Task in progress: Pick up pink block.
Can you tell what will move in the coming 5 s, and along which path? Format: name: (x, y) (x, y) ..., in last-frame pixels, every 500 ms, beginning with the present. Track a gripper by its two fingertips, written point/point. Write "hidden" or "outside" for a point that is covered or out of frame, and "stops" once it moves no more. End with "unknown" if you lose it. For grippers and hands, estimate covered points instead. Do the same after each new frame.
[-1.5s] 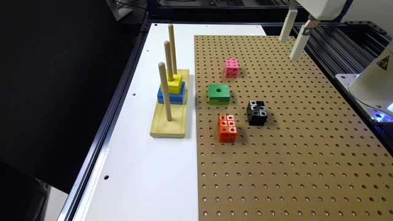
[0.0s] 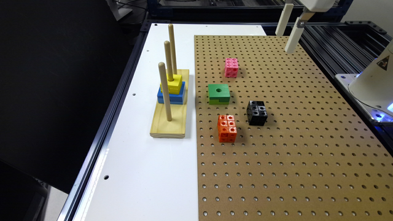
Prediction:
white robot gripper: (289, 51)/(279, 34) (281, 45)/(273, 29) (270, 45)/(263, 29) (251, 40)/(246, 24) (244, 44)/(240, 29) (240, 50)/(237, 35) (238, 55)/(235, 40) (236, 66)/(233, 51) (233, 75)/(230, 60) (232, 78)/(229, 64) (230, 79)/(228, 66)

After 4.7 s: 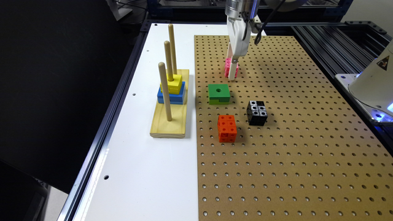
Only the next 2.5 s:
pink block: (232, 68) (232, 69) (232, 64) (232, 58) (233, 51) (234, 44)
white robot gripper: (231, 79)/(228, 65) (230, 79)/(228, 66) (230, 75)/(228, 62) (231, 69)/(229, 55) (232, 62)/(230, 48) (233, 55)/(231, 41)

